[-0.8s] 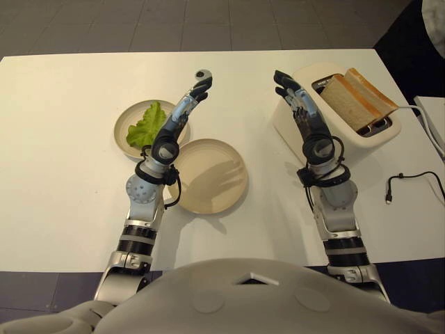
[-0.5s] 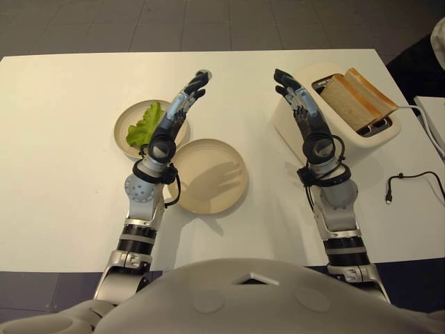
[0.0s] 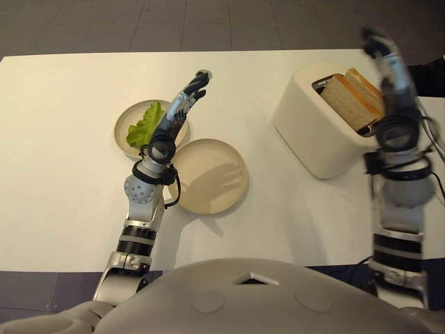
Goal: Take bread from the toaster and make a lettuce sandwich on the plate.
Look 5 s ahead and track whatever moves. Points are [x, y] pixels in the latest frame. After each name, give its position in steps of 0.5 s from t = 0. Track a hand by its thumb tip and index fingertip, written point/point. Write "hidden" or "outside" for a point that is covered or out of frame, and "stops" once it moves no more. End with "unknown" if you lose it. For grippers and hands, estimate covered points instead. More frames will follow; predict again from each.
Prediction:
bread slice: [362, 102] [362, 102] [365, 99] [403, 40] [325, 100] [247, 161] [216, 185] stops
bread slice: [350, 109] [350, 109] [350, 109] [350, 109] [350, 109] [350, 109] [350, 109] [350, 109] [350, 109] [362, 94] [327, 99]
green lettuce leaf: [149, 127] [149, 127] [149, 127] [149, 127] [161, 127] [173, 127] [202, 156] [217, 176] stops
beige plate: [207, 176] [207, 176] [207, 176] [207, 176] [210, 180] [214, 185] stops
left robot hand: [160, 150]/[207, 74] [163, 154]/[209, 75] [163, 154]/[209, 75] [158, 127]/[139, 97] [164, 133]/[155, 100] [171, 138]/[171, 103] [196, 169]/[208, 135] [204, 184]/[217, 144] [203, 184]/[218, 140] [200, 181]/[216, 136] [174, 162]/[197, 110]
right robot hand: [389, 136]/[364, 29] [378, 109]/[385, 83] [376, 102]/[385, 88] outside outside [241, 170]/[230, 131] [267, 146]/[262, 102] [291, 132]/[287, 78] [328, 130]/[339, 82] [370, 102]/[390, 73] [353, 95]/[362, 76]

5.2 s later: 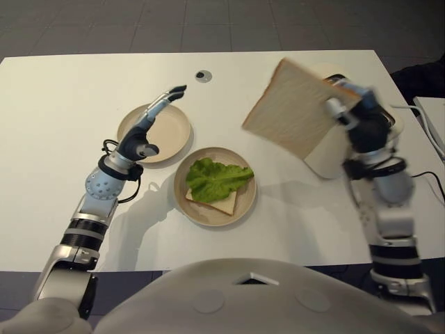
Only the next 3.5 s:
bread slice: [216, 185] [219, 188] [222, 192] [224, 193] [225, 190] [226, 179] [226, 158] [225, 137]
bread slice: [299, 109] [274, 137] [248, 165] [228, 186] [229, 181] [230, 169] [229, 149] [228, 129]
green lettuce leaf: [218, 179] [221, 181] [224, 183] [227, 184] [229, 181] [230, 171] [229, 151] [228, 131]
beige plate: [215, 186] [218, 189] [221, 191] [224, 193] [226, 189] [227, 178] [227, 157] [227, 136]
left robot hand: [157, 150]/[184, 93] [169, 180]/[202, 132] [181, 209]/[219, 171] [190, 235]/[229, 207] [185, 245]/[208, 234] [175, 234]/[194, 223] [158, 191]/[189, 154] [141, 147]/[185, 86]
right robot hand: [330, 102]/[332, 83] [304, 119]/[304, 93] [278, 136]/[275, 103] [261, 161]/[254, 127] [274, 223]/[264, 208] [289, 241]/[271, 229] [306, 196]/[276, 160] [323, 151]/[280, 90]

